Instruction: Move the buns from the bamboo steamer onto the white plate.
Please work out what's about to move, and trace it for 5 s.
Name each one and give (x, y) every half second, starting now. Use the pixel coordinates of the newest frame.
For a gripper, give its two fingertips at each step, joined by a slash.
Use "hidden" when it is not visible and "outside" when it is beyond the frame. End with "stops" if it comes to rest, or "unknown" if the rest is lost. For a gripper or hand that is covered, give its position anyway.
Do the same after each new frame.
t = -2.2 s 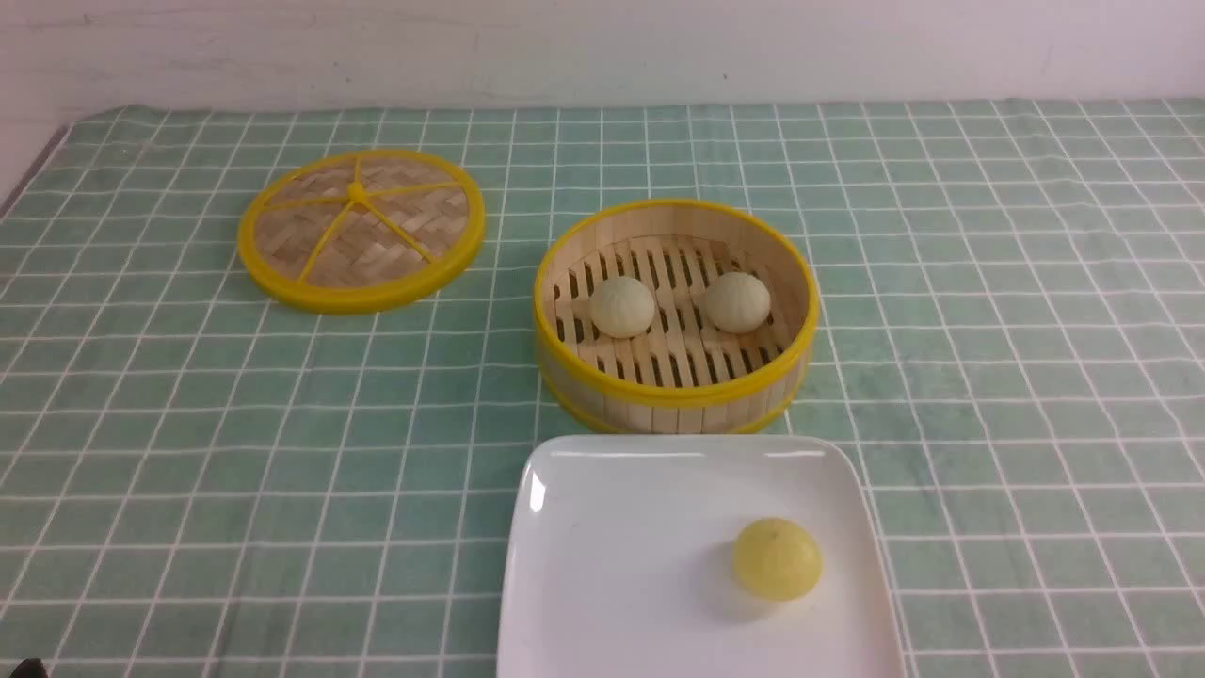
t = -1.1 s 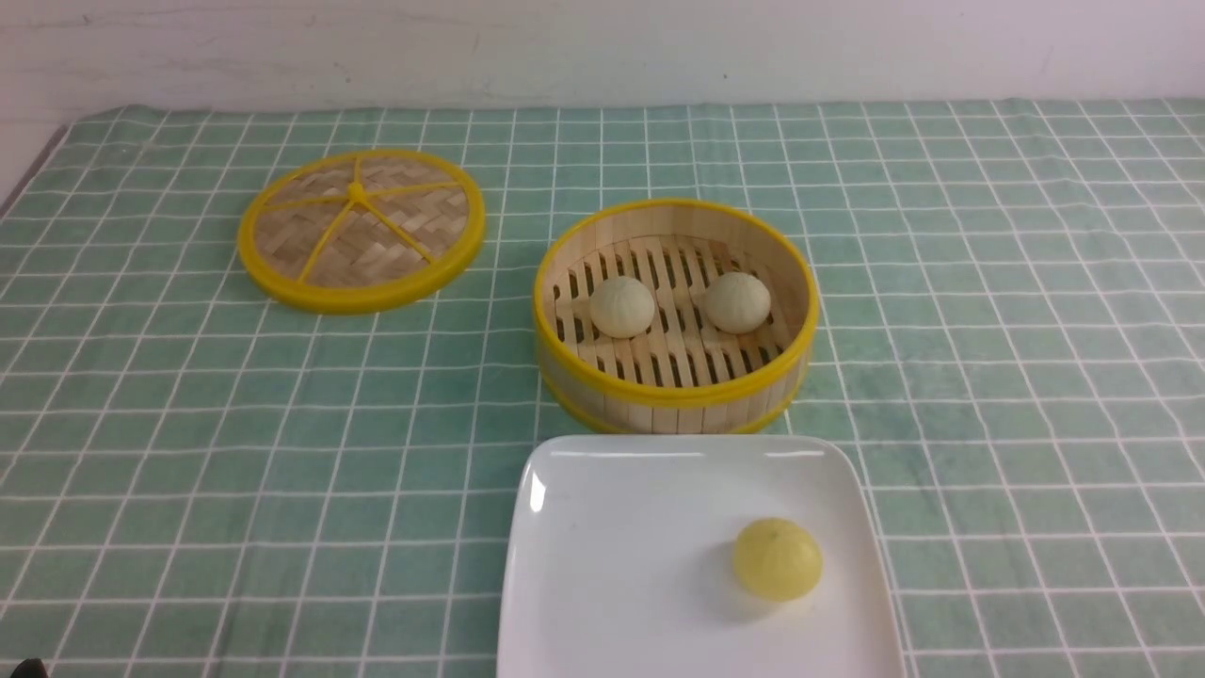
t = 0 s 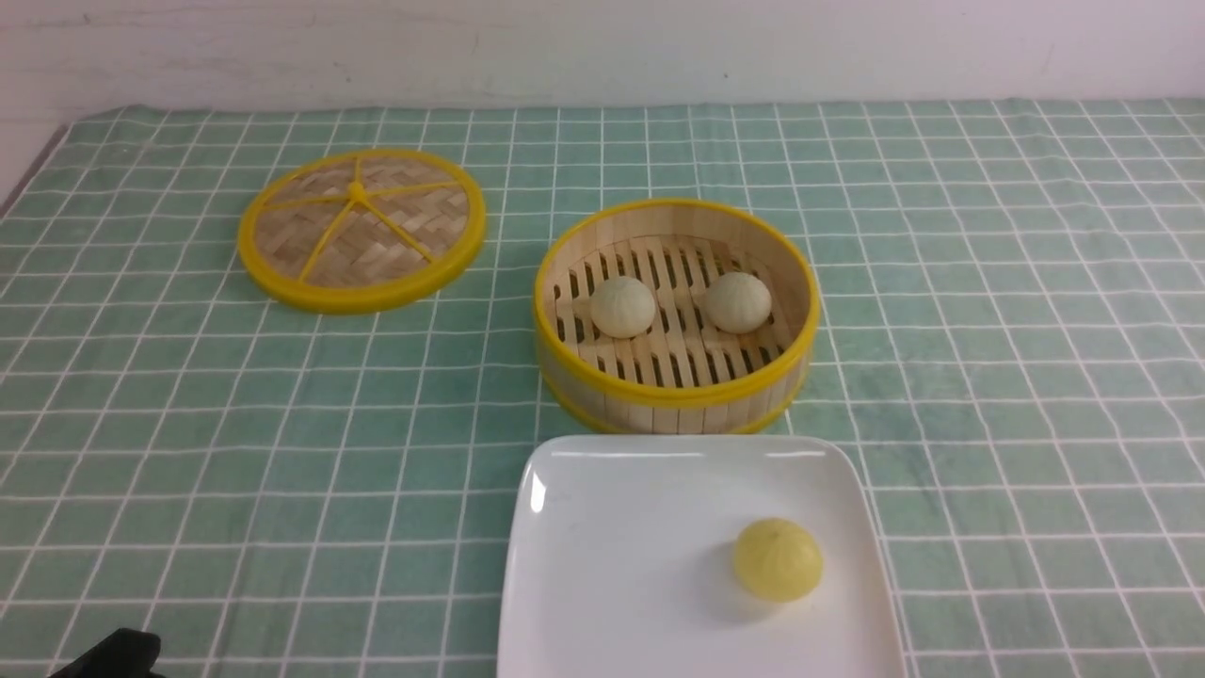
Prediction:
beige bun: (736, 301) (736, 301) (736, 301) (737, 301) (740, 302) (758, 300) (798, 311) (778, 438) (712, 535) (562, 525) (564, 525)
robot's left gripper: outside/(136, 645) (78, 582)/(79, 582) outside (274, 656)/(277, 655) (273, 655)/(279, 652) (271, 646)/(278, 643) (270, 645)/(279, 641) (269, 645)/(280, 640) (268, 646)/(281, 640) (265, 630)/(279, 624) (299, 403)/(300, 403)
robot's right gripper: outside outside (913, 540)/(914, 540) (708, 303)/(713, 302) (725, 286)/(771, 271) (773, 287)/(777, 285) (778, 322)/(782, 320) (714, 506)/(739, 492) (724, 460)/(778, 428) (874, 359)/(896, 342) outside

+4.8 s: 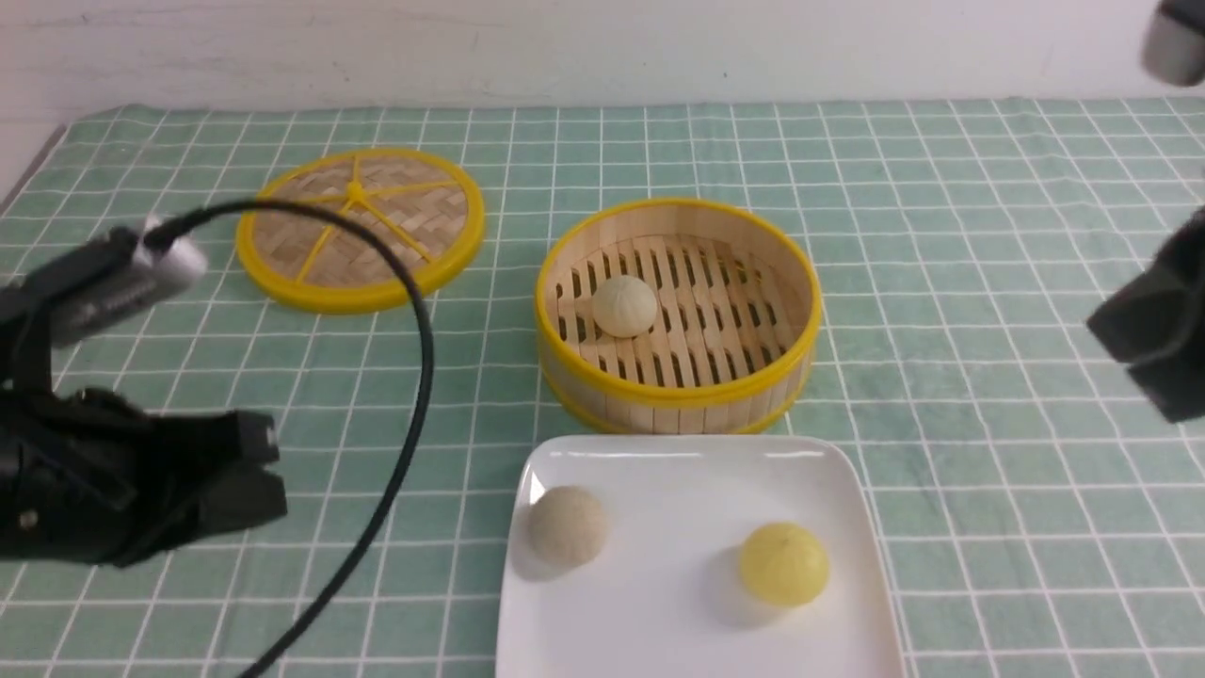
beige bun: (621, 305) (621, 305) (623, 305) (634, 353) (652, 467) (646, 487) stops
robot's left gripper: (268, 511)/(279, 507) (477, 318)/(477, 318) (608, 285)/(646, 289) (624, 307)/(628, 307) (634, 328)/(638, 329) (639, 460)/(665, 468) (631, 422)/(700, 438) (647, 390)/(693, 401) (653, 412)/(662, 415) (657, 413)/(657, 413) (668, 398)/(670, 398)
robot's right gripper: (1102, 325)/(1102, 325) outside outside (1201, 540)/(1203, 538) (1200, 551)/(1203, 547) (1198, 553)/(1203, 547) outside outside outside outside outside

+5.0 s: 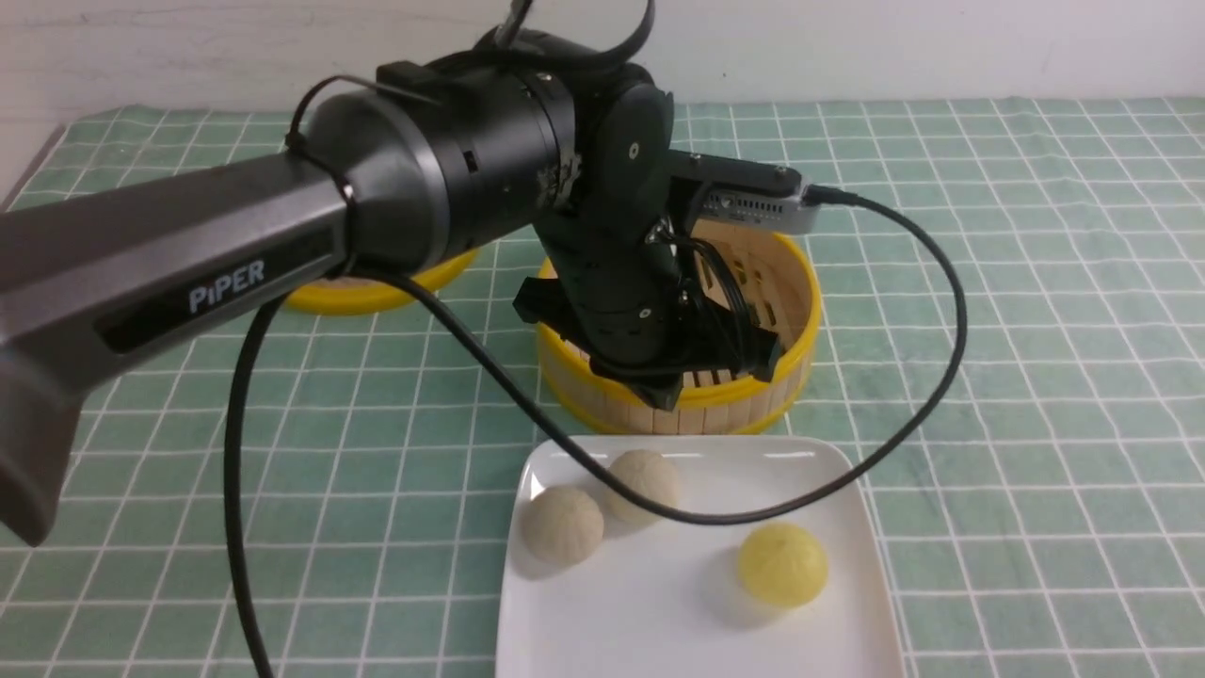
robot's left gripper: (668, 398)/(670, 398) (673, 358)/(674, 359) (501, 161)/(505, 162) (154, 38)/(164, 41) outside outside outside (186, 612)/(186, 612) (352, 557)/(354, 558) (299, 634)/(302, 636) (81, 646)/(88, 646)

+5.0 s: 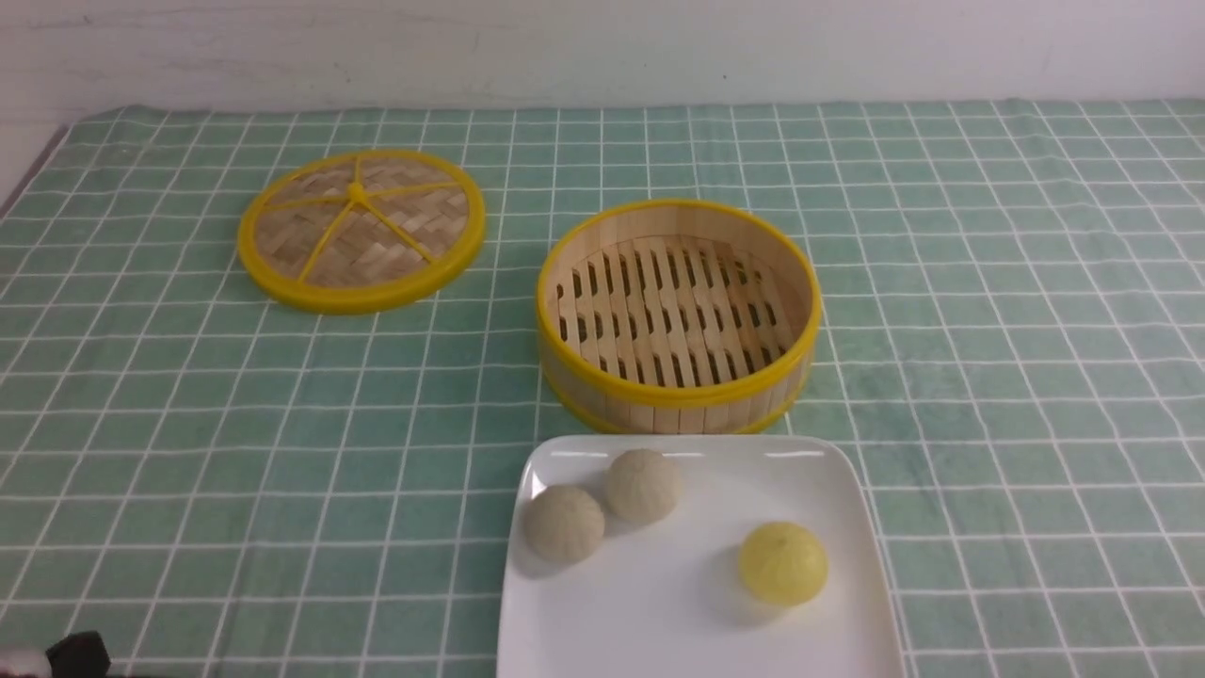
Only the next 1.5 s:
robot's left gripper: (81, 646)/(88, 646) outside outside outside

